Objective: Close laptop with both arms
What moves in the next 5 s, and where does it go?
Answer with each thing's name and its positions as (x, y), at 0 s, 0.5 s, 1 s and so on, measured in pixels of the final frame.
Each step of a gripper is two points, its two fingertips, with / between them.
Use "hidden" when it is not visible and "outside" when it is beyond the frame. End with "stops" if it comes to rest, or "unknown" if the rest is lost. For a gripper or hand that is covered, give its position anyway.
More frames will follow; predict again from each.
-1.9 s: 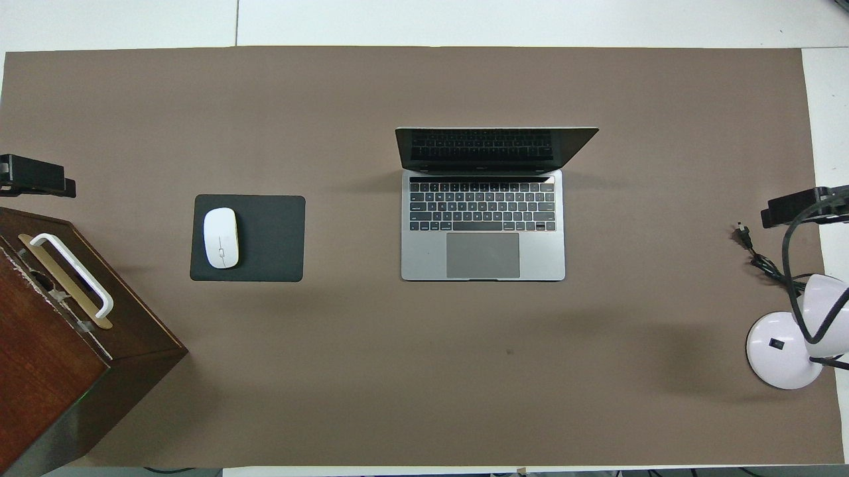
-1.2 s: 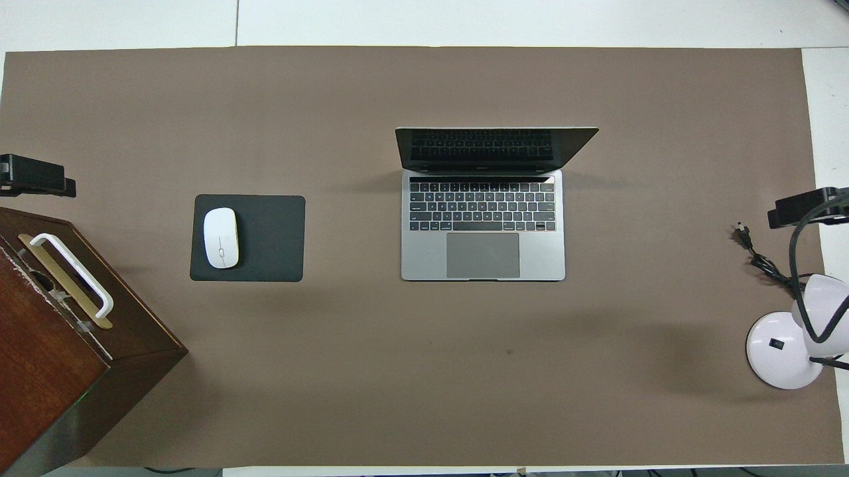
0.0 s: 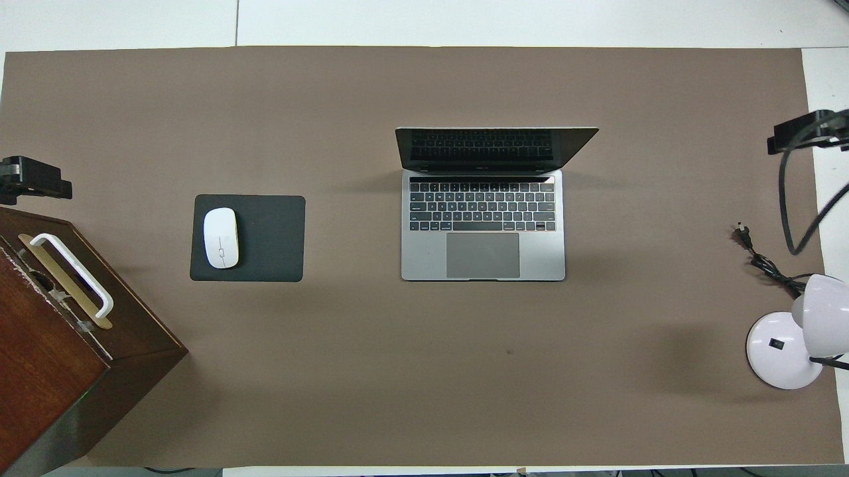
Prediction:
silver laptop: (487, 204) (487, 204) (487, 204) (487, 204) (487, 204) (487, 204) (487, 204) (487, 204) (486, 209) (486, 219) (486, 223)
robot's left gripper: (62, 189)/(8, 195) (38, 178)/(38, 178) (113, 176)/(113, 176) (226, 204)/(226, 203) (306, 236)/(305, 235) (373, 250)/(372, 249) (397, 252)/(397, 252) (402, 256)/(402, 255) (410, 263)/(410, 263) stops
robot's right gripper: (843, 140)/(775, 144) (735, 76)/(725, 77) (634, 61)/(634, 61) (556, 79)/(556, 79) (521, 96)/(520, 96) (501, 119)/(501, 119) (498, 120)/(497, 120) (503, 122)/(502, 122) (511, 140)/(510, 139) (511, 168)/(510, 168) (528, 187)/(528, 187)

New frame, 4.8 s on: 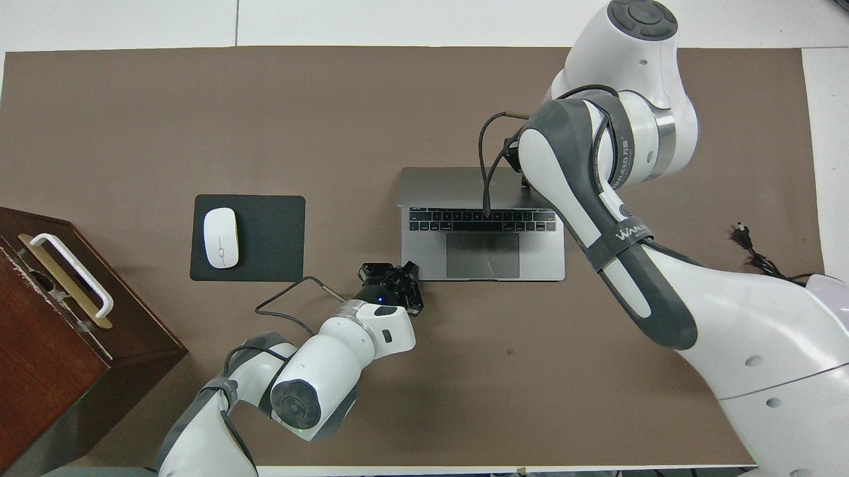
robot's left gripper: (411, 264)/(410, 263) (411, 263)/(410, 263) (411, 264)/(410, 263) (411, 264)/(410, 263) (411, 263)/(410, 263) (409, 262)/(409, 261) (399, 263)/(398, 263) (385, 282)/(385, 282) (348, 283)/(348, 282) (285, 281)/(284, 280) (225, 266)/(183, 250)
robot's right gripper: (527, 180)/(527, 180) (527, 197)/(527, 196) (528, 203)/(528, 203) (532, 187)/(532, 187) (591, 75)/(591, 75) (773, 33)/(737, 46) (814, 107)/(739, 115) outside/(769, 142) (845, 153)/(766, 154) outside/(777, 159) outside/(779, 171)

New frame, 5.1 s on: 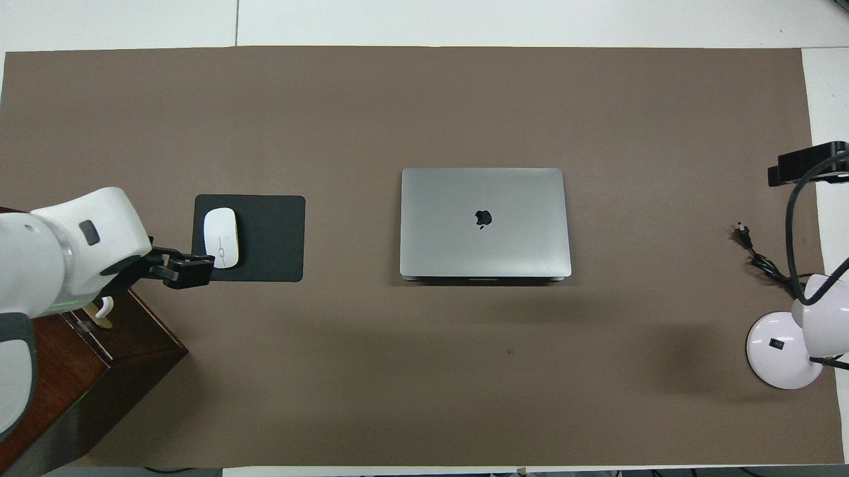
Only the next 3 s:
robot's left gripper: (207, 260)/(153, 244) (113, 240)/(47, 235) (74, 215)/(1, 213) (48, 190)/outside (44, 181)/outside (51, 176)/outside (53, 176)/outside
robot's right gripper: outside/(776, 175) outside/(777, 182) outside/(784, 187) outside/(783, 188) stops

